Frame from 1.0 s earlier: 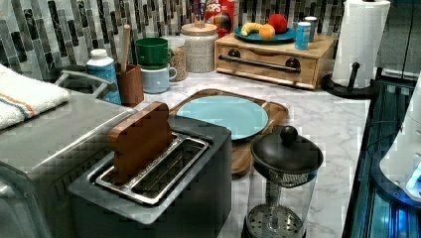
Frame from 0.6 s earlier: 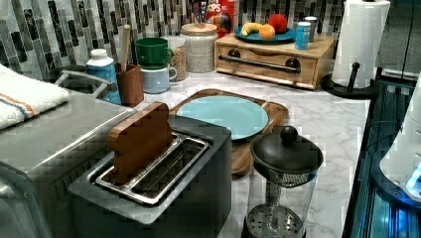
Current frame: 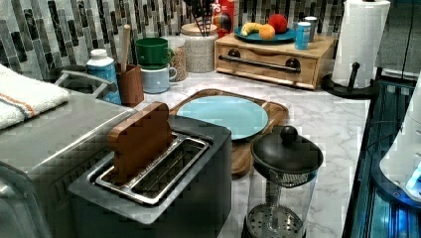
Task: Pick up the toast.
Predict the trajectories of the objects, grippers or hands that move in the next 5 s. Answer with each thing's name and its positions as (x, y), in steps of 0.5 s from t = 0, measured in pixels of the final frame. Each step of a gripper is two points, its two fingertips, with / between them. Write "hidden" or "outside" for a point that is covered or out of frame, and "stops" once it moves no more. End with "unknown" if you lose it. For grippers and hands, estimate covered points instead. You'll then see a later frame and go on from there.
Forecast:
brown toast slice: (142, 150) (142, 150) (142, 150) (142, 150) (142, 150) (142, 150) (142, 150) (140, 150) (141, 143) (137, 107) (113, 76)
black gripper with blue fingers: (203, 37)/(207, 37) (198, 47)/(202, 47) (176, 49)/(182, 49) (139, 56)/(184, 59) (123, 93)/(185, 97) (121, 114)/(172, 122) (130, 130)/(167, 139) (141, 137)/(155, 142) (145, 128)/(153, 131) (141, 93)/(149, 96) (120, 61)/(126, 64)

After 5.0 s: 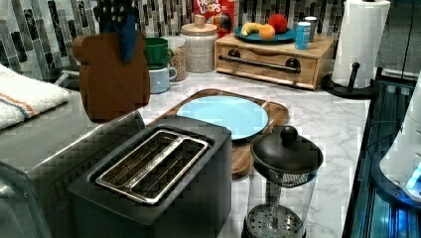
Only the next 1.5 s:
brown toast slice: (113, 76) (131, 39) (171, 30) (210, 35)
black gripper with blue fingers: (120, 61)/(126, 64) (138, 28)/(144, 30) (174, 22)/(179, 24) (211, 27)/(216, 29)

